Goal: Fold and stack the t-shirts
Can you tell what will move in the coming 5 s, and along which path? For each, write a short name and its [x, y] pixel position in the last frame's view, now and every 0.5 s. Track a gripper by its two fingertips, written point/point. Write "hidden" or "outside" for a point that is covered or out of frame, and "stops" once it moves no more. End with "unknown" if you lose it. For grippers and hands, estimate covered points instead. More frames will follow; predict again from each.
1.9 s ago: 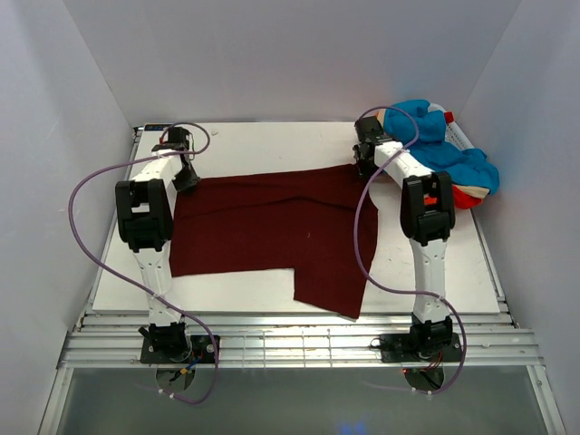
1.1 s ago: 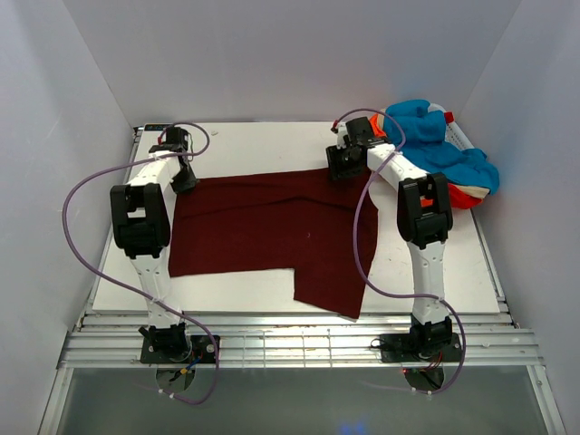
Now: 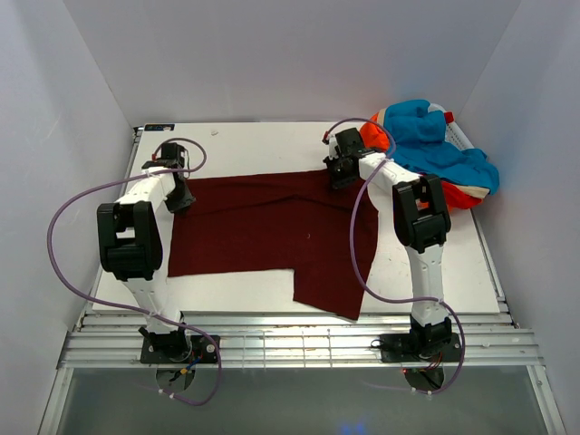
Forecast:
maroon t-shirt: [285, 232] [284, 236] [284, 236] [284, 236] [284, 236] [285, 243] stops
robot's right gripper: [332, 188]/[332, 187] [332, 193]/[335, 192] [330, 193]/[336, 191] [335, 191]/[335, 191] [335, 198]/[336, 197] [334, 242]/[338, 240] [332, 227]/[340, 223] [332, 227]/[339, 224] [336, 225]/[342, 222] [336, 224]/[336, 224] [330, 221]/[330, 221]

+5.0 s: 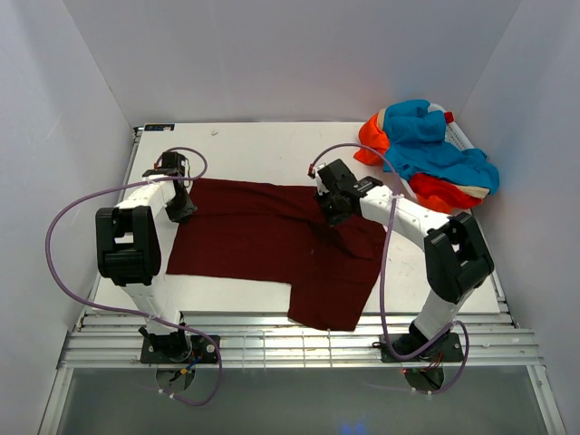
maroon t-shirt: [285, 244] [285, 244] [285, 244] [285, 244] [285, 244] [284, 244] [284, 240] [288, 233] stops
robot's left gripper: [185, 222]/[185, 222] [185, 222]/[185, 222] [184, 213]/[184, 213] [196, 201]/[196, 201] [199, 214]/[199, 214] [193, 215]/[193, 215] [186, 218]/[186, 218] [190, 201]/[190, 201] [180, 173]/[182, 172] [169, 252]/[181, 248] [173, 266]/[185, 262]
robot's right gripper: [329, 222]/[329, 222] [315, 251]/[319, 248] [335, 223]/[335, 223] [357, 217]/[357, 217] [361, 215]/[361, 215] [364, 214]/[364, 214] [362, 207]/[362, 207] [355, 177]/[355, 177] [361, 155]/[368, 154] [359, 255]/[372, 252] [358, 294]/[371, 293]

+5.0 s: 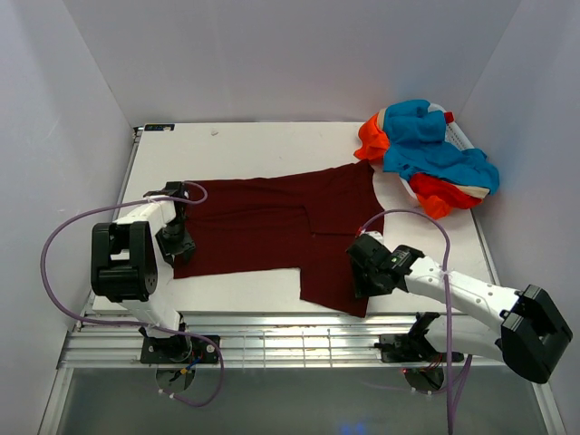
maroon t-shirt: [289, 231] [289, 231] [289, 230] [289, 230] [288, 230] [286, 227] [287, 220] [285, 213] [285, 208] stops
robot's left gripper: [173, 265]/[185, 261] [174, 266]/[185, 262] [172, 266]/[184, 262] [178, 274]/[189, 270] [185, 273]/[185, 273] [185, 271]/[185, 271] [189, 240]/[189, 240] [193, 230]/[193, 230] [192, 229]/[192, 229] [193, 228]/[193, 228] [194, 219]/[194, 219]
robot's right gripper: [358, 293]/[372, 292] [360, 302]/[362, 302] [358, 299]/[358, 299] [357, 298]/[357, 298] [357, 296]/[357, 296] [348, 278]/[348, 278] [350, 244]/[350, 244] [352, 207]/[352, 207] [354, 187]/[354, 187] [360, 186]/[360, 186] [359, 192]/[359, 192]

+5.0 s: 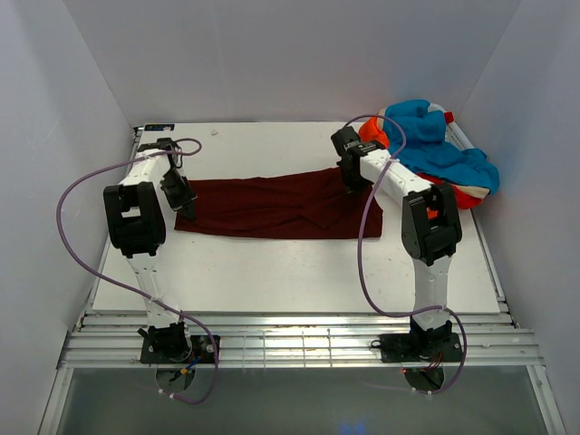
robot's left gripper: [194, 219]/[194, 219] [181, 218]/[189, 214] [171, 218]/[178, 215] [175, 231]/[181, 228] [177, 222]/[183, 220] [180, 222]/[186, 219] [180, 221]/[186, 218] [179, 219]/[186, 215] [180, 224]/[188, 220] [183, 219]/[185, 218] [179, 202]/[179, 202]
robot's right gripper: [359, 193]/[359, 193] [357, 196]/[362, 195] [356, 193]/[368, 190] [330, 221]/[341, 216] [322, 220]/[333, 216] [321, 223]/[331, 218] [321, 227]/[330, 223] [325, 225]/[325, 225] [322, 226]/[327, 224] [322, 228]/[323, 228] [319, 203]/[319, 203]

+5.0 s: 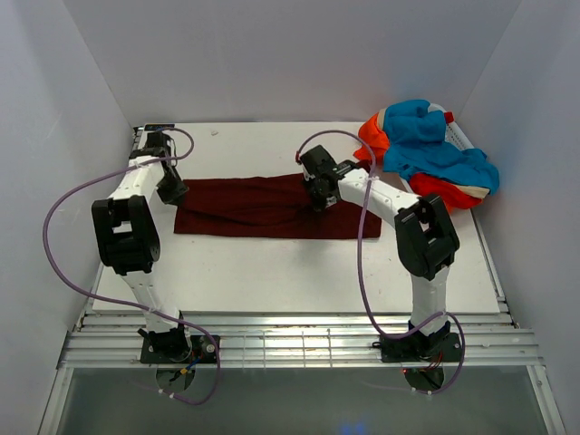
maroon t-shirt: [284, 205] [281, 203] [279, 201] [278, 201] [278, 201] [278, 201] [278, 203] [277, 209] [276, 212] stops
robot's left gripper: [180, 205]/[180, 205] [179, 194]/[179, 194] [177, 187]/[177, 187] [167, 191]/[172, 189] [233, 160]/[237, 159] [275, 208]/[278, 208] [278, 225]/[280, 225] [274, 232]/[276, 232] [274, 236]/[276, 236] [270, 229]/[276, 229] [227, 230]/[227, 230]
robot's right gripper: [320, 207]/[320, 207] [317, 199]/[317, 199] [318, 181]/[318, 181] [325, 182]/[340, 176] [340, 177]/[354, 173] [349, 196]/[360, 193] [352, 198]/[354, 197] [353, 190]/[353, 190] [357, 178]/[363, 177] [358, 180]/[363, 179] [350, 230]/[350, 230]

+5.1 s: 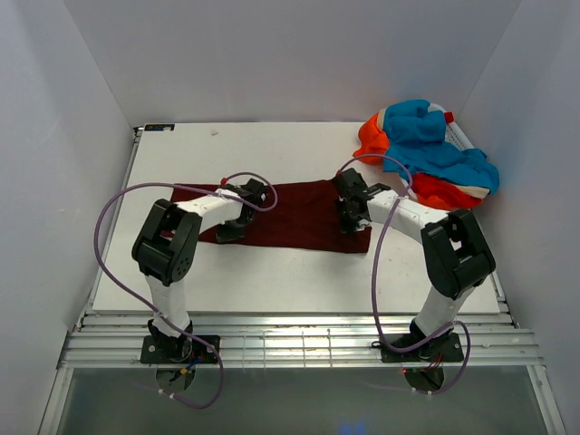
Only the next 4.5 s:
robot's left gripper: [220, 241]/[220, 241] [219, 246]/[219, 246] [239, 266]/[239, 266] [288, 259]/[288, 259] [328, 219]/[328, 219] [296, 201]/[296, 201] [289, 196]/[289, 196] [284, 182]/[284, 182] [280, 168]/[280, 168] [251, 153]/[262, 152]
robot's right gripper: [348, 231]/[348, 231] [345, 225]/[345, 225] [336, 194]/[336, 194] [323, 177]/[323, 177] [332, 154]/[338, 155] [362, 152]/[362, 152] [388, 179]/[388, 179] [400, 196]/[400, 196] [396, 210]/[396, 210] [334, 243]/[349, 239]

